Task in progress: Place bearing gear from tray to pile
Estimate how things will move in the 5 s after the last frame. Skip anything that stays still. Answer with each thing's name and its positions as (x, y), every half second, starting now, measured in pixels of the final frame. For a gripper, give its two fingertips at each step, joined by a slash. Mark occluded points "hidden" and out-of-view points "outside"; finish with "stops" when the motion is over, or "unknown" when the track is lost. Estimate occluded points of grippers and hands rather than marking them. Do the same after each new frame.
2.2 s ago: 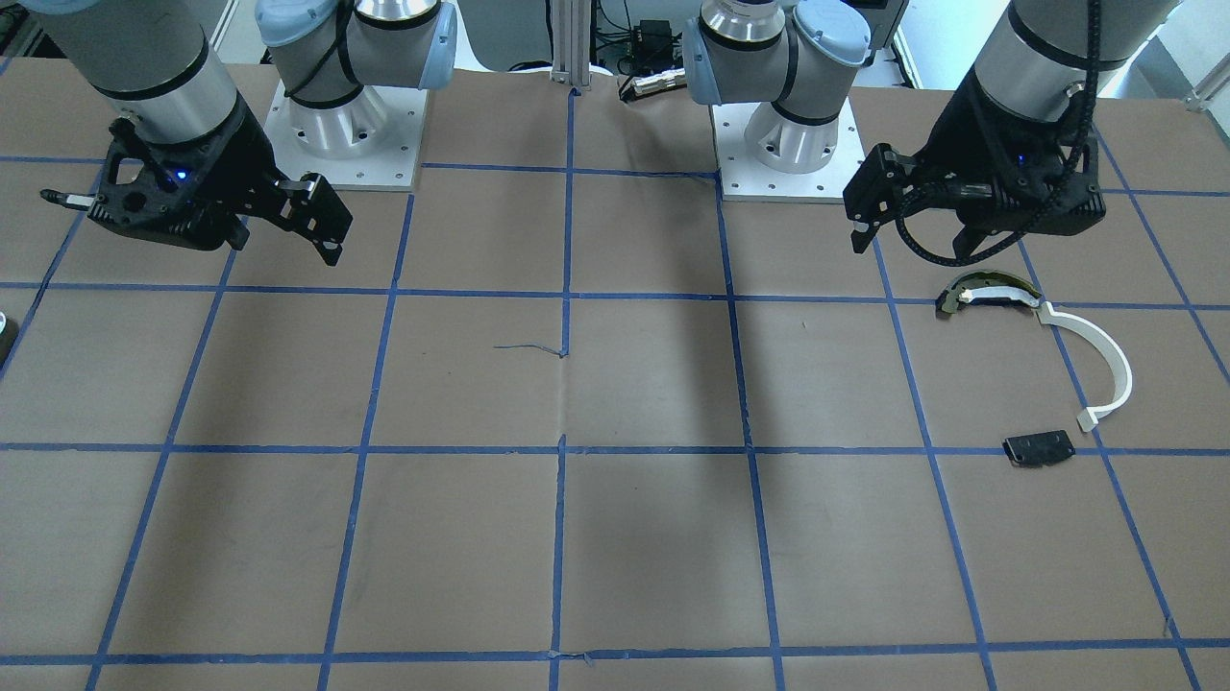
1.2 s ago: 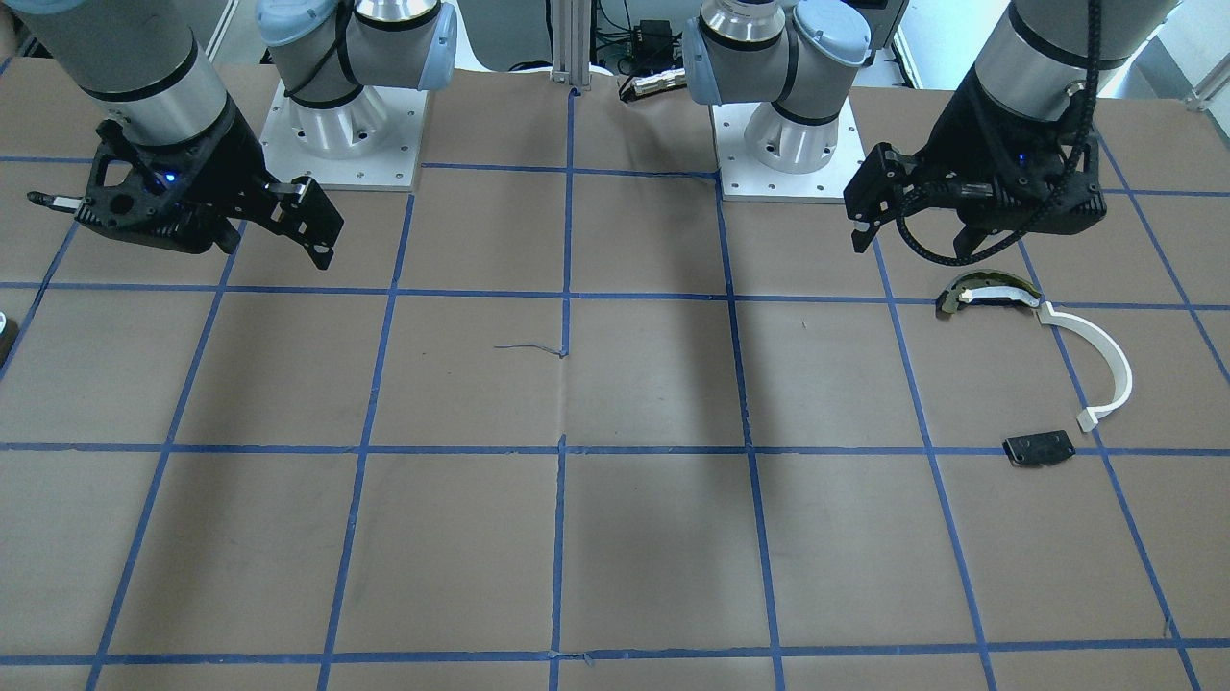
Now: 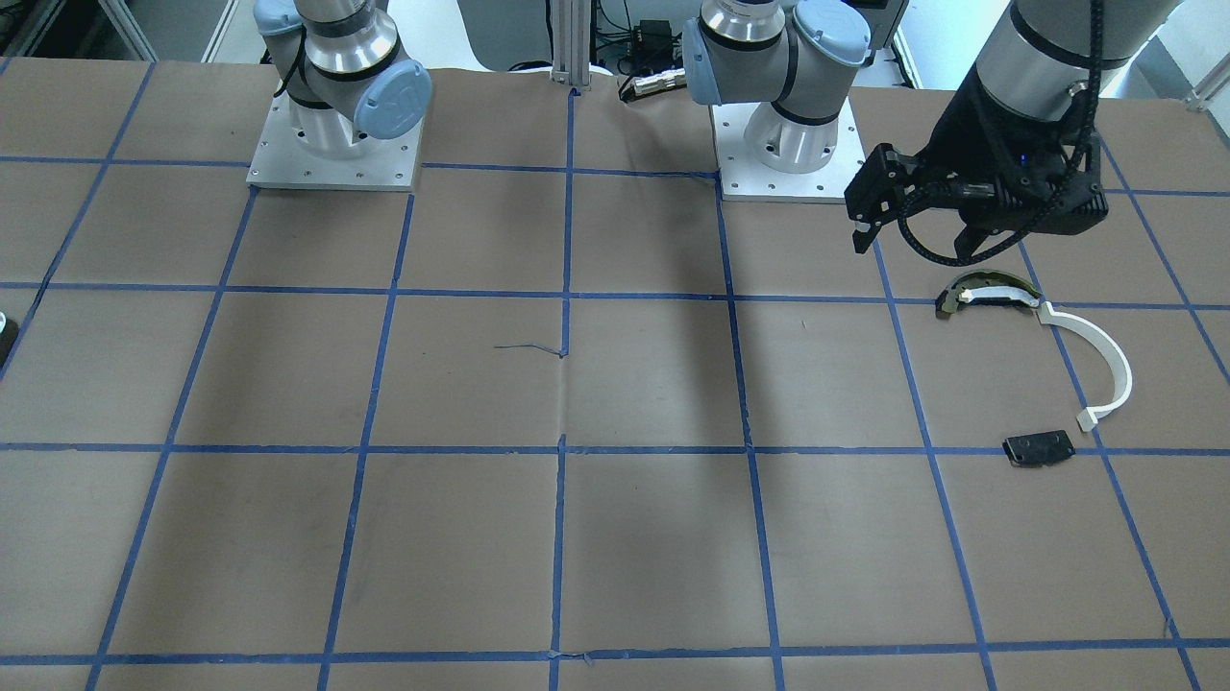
robot's right gripper: outside outside outside outside outside outside outside outside outside (46, 392)/(28, 407) (309, 420)/(290, 430)

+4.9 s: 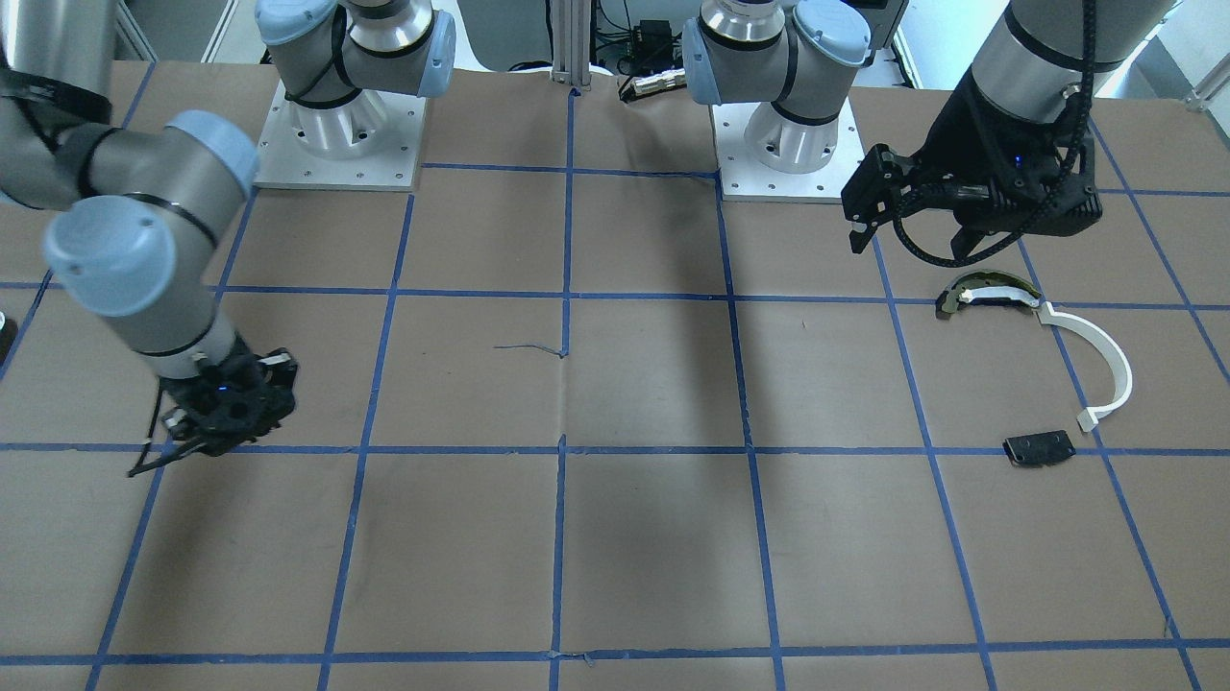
robot's left gripper: (950, 253)/(857, 246) (950, 253)/(857, 246) (950, 253)/(858, 246) (950, 252)/(858, 246) (948, 252)/(856, 245) (884, 242)/(796, 229) (800, 294)/(718, 277) (724, 365)/(648, 355) (667, 378)/(596, 370) (643, 379)/(577, 377) (634, 385)/(570, 382)
robot's right gripper: (275, 421)/(256, 433) (480, 383)/(462, 391) (573, 374)/(557, 380) (600, 373)/(577, 382) (550, 375)/(481, 390) (335, 397)/(261, 386) (133, 372)/(65, 355) outside outside outside outside

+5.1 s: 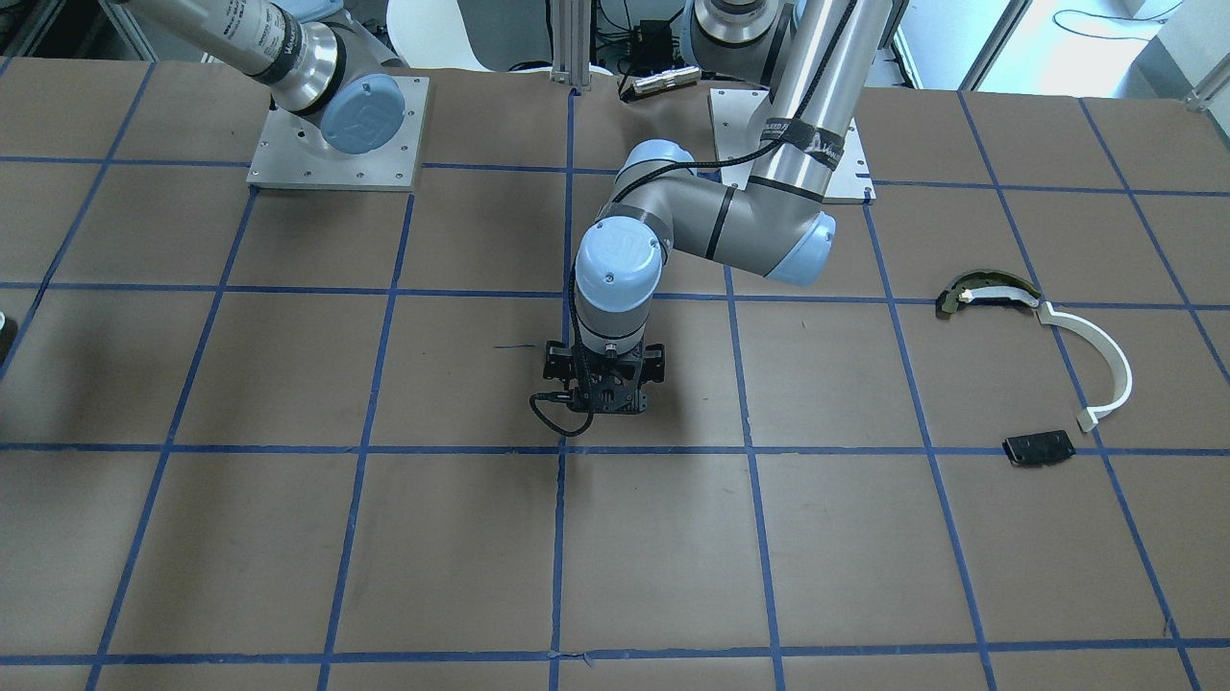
robot's left gripper: (633, 386)/(569, 384) (629, 388)/(570, 386) (624, 388)/(573, 386) (622, 385)/(576, 383) (619, 384)/(580, 382) (610, 385)/(594, 383) (685, 381)/(668, 377) (861, 378)/(844, 369) (993, 383)/(977, 374) (1014, 388)/(998, 381) (1045, 394)/(984, 370)
robot's right gripper: outside outside outside outside (63, 405)/(48, 400) (204, 412)/(190, 404) (338, 428)/(324, 419) (495, 402)/(480, 394) (593, 385)/(578, 379) (619, 389)/(572, 372) (487, 395)/(417, 380)

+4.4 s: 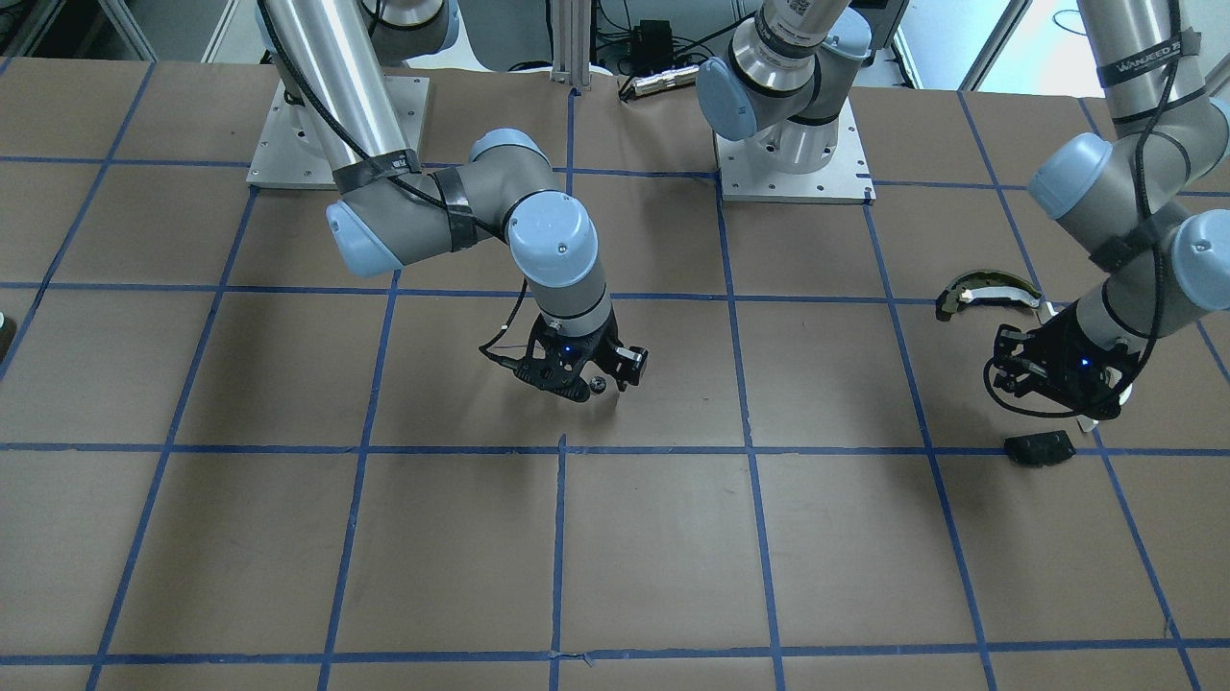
robot's left gripper: (1013, 391)/(996, 383) (1039, 391)/(991, 372) (997, 391)/(920, 369) (808, 376)/(731, 370) (660, 373)/(590, 370) (630, 384)/(564, 379) (627, 385)/(570, 381) (620, 385)/(581, 382) (613, 385)/(596, 384) (699, 394)/(681, 390) (926, 390)/(908, 381)
robot's right gripper: (621, 384)/(580, 369) (532, 400)/(465, 384) (345, 339)/(267, 328) (291, 267)/(209, 256) (305, 254)/(221, 243) (320, 249)/(231, 237) (325, 240)/(235, 230) stops

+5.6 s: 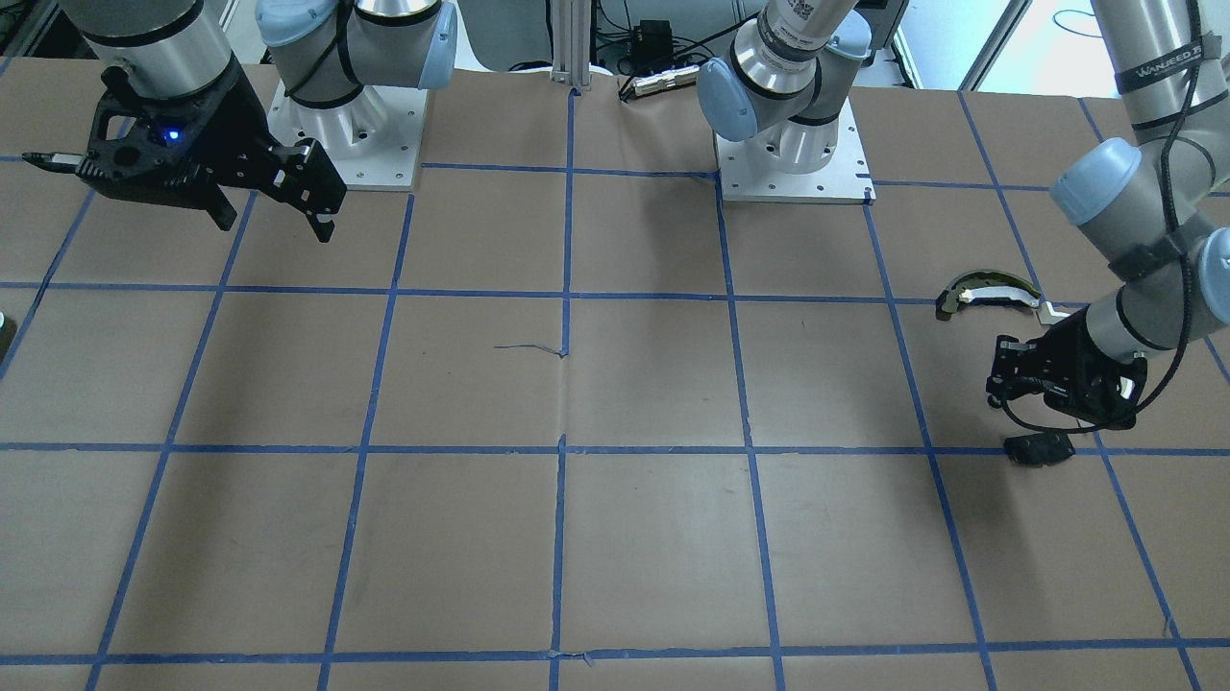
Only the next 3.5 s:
robot's left gripper: (1004, 393)/(988, 388) (1000, 406)/(983, 401) (989, 402)/(973, 397) (993, 397)/(974, 392) (1015, 393)/(974, 383) (976, 356)/(912, 344) (922, 289)/(826, 272) (914, 256)/(817, 242)

